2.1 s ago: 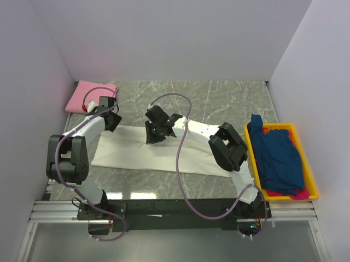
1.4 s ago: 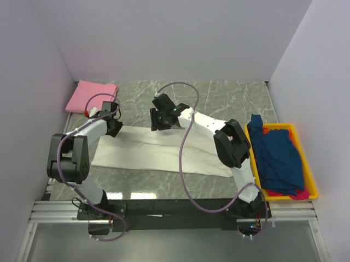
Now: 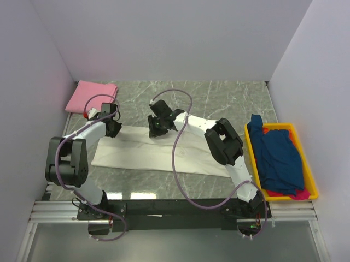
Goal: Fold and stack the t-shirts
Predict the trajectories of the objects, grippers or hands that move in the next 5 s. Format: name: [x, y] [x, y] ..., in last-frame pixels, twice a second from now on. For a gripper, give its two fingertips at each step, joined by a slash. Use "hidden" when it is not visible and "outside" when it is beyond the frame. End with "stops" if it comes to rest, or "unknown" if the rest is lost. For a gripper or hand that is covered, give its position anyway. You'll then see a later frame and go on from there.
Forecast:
robot's left gripper: [117, 132]/[118, 131] [116, 132]/[118, 130] [116, 131]/[118, 129] [117, 130]/[119, 126] [118, 129]/[121, 125] [121, 130]/[124, 127] [121, 136]/[123, 133] [120, 137]/[122, 135] [120, 141]/[122, 139] [119, 140]/[121, 137] [118, 136]/[121, 133]
robot's right gripper: [150, 137]/[153, 137] [151, 140]/[151, 140] [149, 141]/[149, 141] [149, 146]/[149, 146] [148, 148]/[148, 148] [148, 148]/[148, 148] [148, 148]/[148, 148] [148, 147]/[148, 147] [141, 141]/[144, 140] [131, 134]/[133, 133] [128, 144]/[129, 143]

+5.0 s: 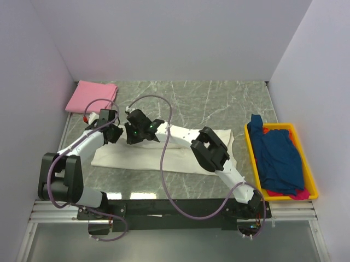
robot's left gripper: [118, 137]/[121, 134] [119, 134]/[121, 131] [118, 139]/[120, 136] [116, 140]/[118, 136] [113, 139]/[116, 134] [114, 141]/[117, 136] [111, 141]/[114, 138] [108, 134]/[112, 130] [107, 135]/[111, 132] [105, 140]/[107, 139] [104, 140]/[104, 140]
robot's right gripper: [128, 143]/[129, 142] [128, 149]/[129, 148] [130, 145]/[131, 145] [132, 135]/[133, 134] [136, 138]/[137, 138] [141, 145]/[142, 144] [141, 146]/[141, 145] [142, 143]/[143, 143] [147, 141]/[148, 141] stops

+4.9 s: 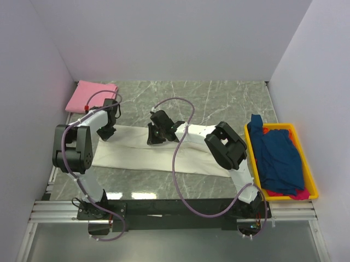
robot's left gripper: [104, 140]/[104, 140] [103, 146]/[104, 145] [104, 136]/[108, 133] [142, 135]/[146, 132] [179, 125]/[185, 124] [182, 129]/[187, 128] [184, 130]/[187, 129] [187, 130]/[187, 130] [186, 131]/[186, 131] [184, 131]/[184, 131] [184, 141]/[184, 141]
robot's right gripper: [148, 143]/[149, 143] [149, 142]/[149, 142] [155, 132]/[157, 132] [206, 138]/[210, 139] [221, 134]/[225, 136] [218, 135]/[222, 137] [218, 135]/[221, 137] [217, 135]/[220, 137] [217, 137]/[217, 137] [220, 133]/[220, 133] [220, 145]/[220, 145]

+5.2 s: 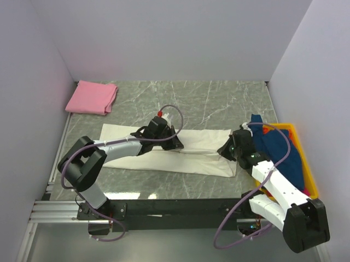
robot's left gripper: [183, 147]/[183, 147] [179, 154]/[179, 154] [177, 154]/[177, 154] [175, 152]/[175, 152] [169, 149]/[175, 149] [142, 156]/[150, 155] [144, 157]/[150, 156] [166, 170]/[173, 168] [173, 153]/[181, 153] [144, 167]/[151, 168] [157, 173]/[162, 174]
robot's right gripper: [218, 151]/[218, 151] [213, 159]/[216, 161] [212, 161]/[216, 163] [210, 164]/[211, 165] [212, 166]/[217, 169] [212, 154]/[220, 159] [213, 142]/[220, 148] [204, 115]/[211, 119] [205, 104]/[215, 107] [191, 129]/[200, 134] [196, 120]/[205, 124]

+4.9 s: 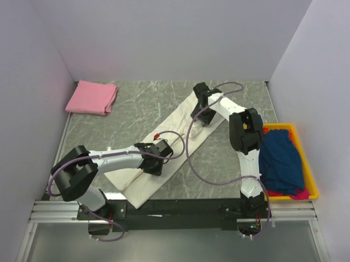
white t-shirt: [167, 150] [180, 145] [186, 143] [188, 143] [188, 143] [190, 145] stops
robot's left gripper: [153, 173]/[158, 174] [188, 165]/[192, 165] [190, 157]/[197, 157] [177, 171]/[182, 173] [174, 179]/[179, 181] [179, 185]/[184, 187] [176, 184]/[184, 189] [158, 162]/[171, 162] [150, 188]/[159, 187] [151, 193]/[159, 193] [155, 196]/[160, 196]
robot's right gripper: [196, 121]/[204, 126] [201, 107]/[209, 111] [205, 99]/[215, 103] [203, 109]/[212, 113] [202, 110]/[211, 113] [203, 105]/[212, 108] [202, 103]/[213, 106] [217, 108]/[228, 114] [206, 194]/[214, 198] [202, 199]/[207, 204] [201, 200]/[205, 204]

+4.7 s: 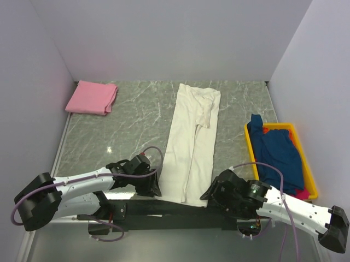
white t-shirt: [190, 146] [190, 146] [193, 142] [195, 138] [195, 134] [196, 130] stops
robot's left gripper: [153, 196]/[160, 195] [156, 197]/[158, 197] [158, 196]/[158, 196] [168, 176]/[168, 176] [177, 145]/[177, 145] [179, 130]/[179, 130] [168, 128]/[180, 123] [183, 139]/[183, 139] [177, 154]/[177, 154] [177, 147]/[179, 146] [174, 163]/[174, 163]
robot's right gripper: [201, 199]/[206, 204] [203, 202]/[205, 204] [209, 207]/[209, 207] [210, 185]/[210, 185] [214, 157]/[214, 157] [216, 143]/[216, 143] [213, 134]/[220, 138] [207, 138]/[213, 141] [208, 137]/[213, 139] [207, 133]/[212, 136] [205, 167]/[205, 168]

